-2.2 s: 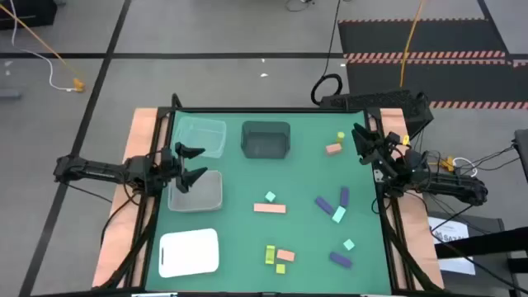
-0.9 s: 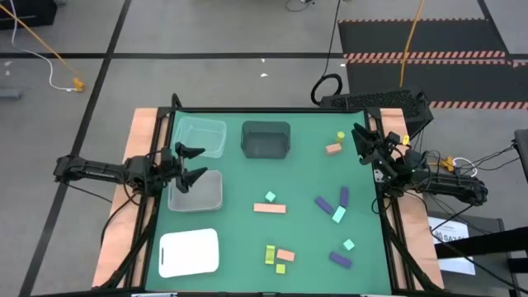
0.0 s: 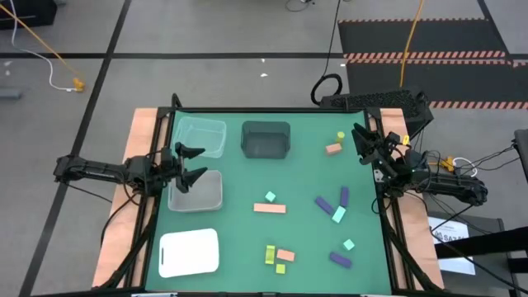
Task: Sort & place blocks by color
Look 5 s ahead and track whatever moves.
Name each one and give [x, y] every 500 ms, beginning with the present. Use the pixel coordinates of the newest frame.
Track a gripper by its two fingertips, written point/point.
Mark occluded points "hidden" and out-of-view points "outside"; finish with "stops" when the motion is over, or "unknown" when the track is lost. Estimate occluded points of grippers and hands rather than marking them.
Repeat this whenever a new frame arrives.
robot's left gripper: [206, 151]/[208, 169] [206, 151]/[208, 169] [206, 151]/[208, 169] [206, 151]/[208, 169] [206, 151]/[208, 169] [185, 130]/[193, 148] [155, 115]/[159, 131] [160, 101]/[167, 115] [194, 102]/[207, 112] [209, 102]/[222, 106] [212, 102]/[223, 104]
robot's right gripper: [351, 131]/[353, 125] [354, 129]/[355, 124] [360, 126]/[355, 125] [359, 122]/[357, 119] [353, 117]/[356, 113] [351, 109]/[357, 104] [339, 107]/[352, 103] [325, 117]/[335, 113] [319, 135]/[327, 127] [329, 146]/[333, 135] [330, 152]/[330, 140]

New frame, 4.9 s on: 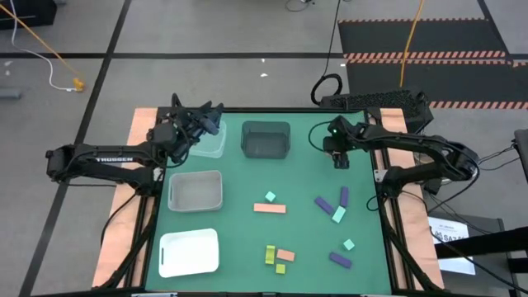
short salmon block: [333, 148] [333, 148] [331, 147] [309, 117] [302, 107] [288, 118] [279, 129] [273, 141] stops
robot's left gripper: [212, 102]/[223, 104] [210, 99]/[219, 99] [211, 99]/[219, 99] [213, 104]/[223, 105] [217, 106]/[230, 114] [219, 109]/[233, 118] [223, 116]/[234, 122] [230, 130]/[239, 139] [230, 130]/[239, 139] [228, 124]/[236, 130] [228, 125]/[236, 130]
robot's right gripper: [330, 152]/[330, 139] [328, 152]/[329, 142] [325, 146]/[327, 142] [304, 116]/[307, 113] [300, 104]/[302, 101] [288, 116]/[290, 113] [271, 128]/[274, 125] [269, 133]/[275, 128] [296, 123]/[307, 118] [322, 127]/[335, 126] [328, 129]/[341, 130]

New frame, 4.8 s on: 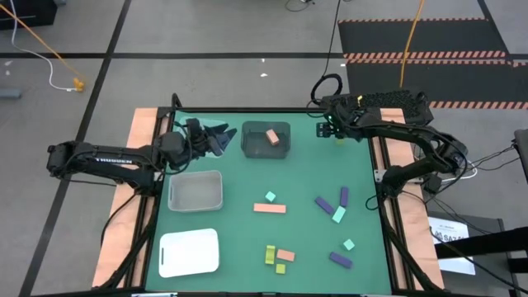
yellow-green cylinder: [340, 138] [340, 139] [340, 141] [340, 142] hidden hidden hidden [282, 132] [282, 132] [282, 133] [274, 127]
robot's left gripper: [228, 125]/[236, 130] [228, 124]/[237, 130] [228, 124]/[237, 131] [227, 122]/[236, 128] [228, 123]/[235, 127] [227, 119]/[237, 130] [244, 116]/[255, 137] [266, 121]/[276, 144] [273, 124]/[281, 141] [278, 135]/[281, 142] [274, 128]/[278, 135]
robot's right gripper: [326, 128]/[338, 129] [328, 127]/[341, 127] [333, 134]/[346, 133] [334, 139]/[345, 138] [331, 142]/[336, 143] [295, 110]/[296, 110] [285, 113]/[284, 114] [276, 128]/[277, 129] [275, 133]/[275, 134] [275, 135]/[275, 136] [278, 130]/[278, 128]

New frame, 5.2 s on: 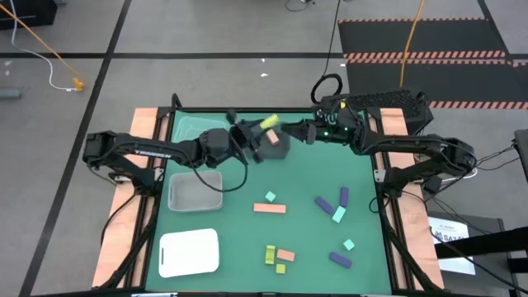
yellow-green cylinder: [269, 122] [229, 111] [202, 126] hidden hidden hidden hidden hidden hidden hidden [207, 141]
robot's left gripper: [262, 119]/[267, 125] [220, 109]/[226, 114] [196, 132]/[203, 134] [196, 139]/[203, 141] [199, 134]/[212, 138] [225, 128]/[235, 134] [228, 132]/[236, 139] [230, 143]/[237, 150] [232, 152]/[239, 158] [235, 161]/[241, 167] [239, 166]/[246, 172]
robot's right gripper: [282, 125]/[282, 124] [285, 125]/[289, 122] [286, 119]/[292, 117] [285, 122]/[290, 121] [280, 134]/[283, 131] [274, 138]/[277, 130] [267, 178]/[269, 165] [267, 201]/[264, 187] [266, 204]/[264, 190] [267, 195]/[268, 182] [267, 191]/[268, 185]

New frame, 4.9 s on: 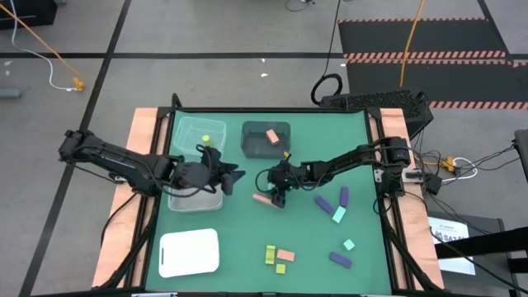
teal cube: [271, 188] [270, 181] [265, 158] [264, 148] [264, 144] [264, 144] [263, 144] [253, 150] [223, 173] hidden hidden
robot's left gripper: [239, 166]/[245, 172] [240, 167]/[247, 173] [249, 159]/[252, 173] [252, 141]/[257, 155] [262, 139]/[267, 153] [264, 140]/[267, 150] [263, 140]/[267, 149] [251, 146]/[256, 154] [223, 168]/[228, 174] [190, 184]/[196, 190] [188, 185]/[197, 190]
robot's right gripper: [266, 192]/[268, 184] [264, 186]/[265, 181] [257, 157]/[258, 154] [259, 142]/[259, 141] [260, 141]/[260, 139] [260, 142]/[260, 140] [261, 138]/[261, 134] [273, 133]/[277, 126] [279, 155]/[284, 149] [287, 164]/[290, 160] [276, 182]/[279, 174]

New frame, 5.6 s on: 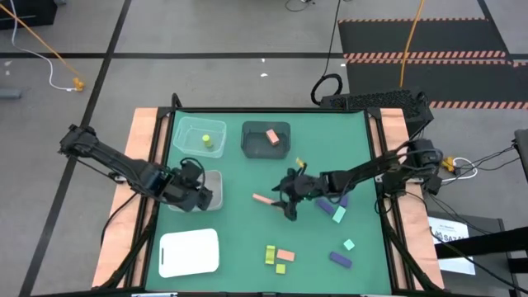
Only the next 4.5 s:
long salmon block: [268, 201] [268, 202] [267, 203] [265, 194] [262, 160] [262, 159] [271, 132] [270, 136] [267, 145] [266, 145]
robot's left gripper: [203, 183]/[213, 191] [229, 179]/[236, 186] [236, 170]/[242, 178] [236, 169]/[242, 177] [236, 165]/[242, 177] [235, 162]/[241, 175] [235, 163]/[242, 175] [235, 163]/[242, 174] [235, 163]/[242, 173] [235, 155]/[242, 165]
robot's right gripper: [270, 204]/[271, 191] [269, 204]/[273, 192] [272, 205]/[272, 202] [268, 195]/[269, 194] [268, 165]/[269, 163] [269, 163]/[270, 161] [273, 136]/[274, 135] [274, 136]/[276, 135] [270, 141]/[276, 136] [303, 150]/[312, 147]

